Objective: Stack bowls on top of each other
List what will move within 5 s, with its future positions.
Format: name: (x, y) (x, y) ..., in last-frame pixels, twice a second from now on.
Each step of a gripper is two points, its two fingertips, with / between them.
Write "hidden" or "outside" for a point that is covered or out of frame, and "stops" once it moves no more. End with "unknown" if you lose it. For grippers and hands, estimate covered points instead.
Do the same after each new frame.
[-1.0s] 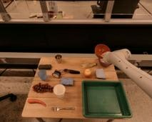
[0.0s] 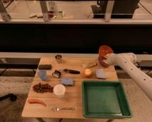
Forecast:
red bowl: (106, 52) (106, 55) (106, 56) (106, 56) (106, 55) (106, 55) (106, 55) (106, 55) (106, 55) (105, 57) (105, 58)
robot's right gripper: (104, 59)/(105, 57) (105, 61)/(106, 60) (106, 62)/(106, 61) (105, 62)/(105, 61) (104, 61)/(104, 60) (104, 61)/(104, 60) (105, 61)/(105, 60) (105, 61)/(105, 60) (105, 64)/(105, 57) (105, 67)/(105, 54) (104, 67)/(104, 54)

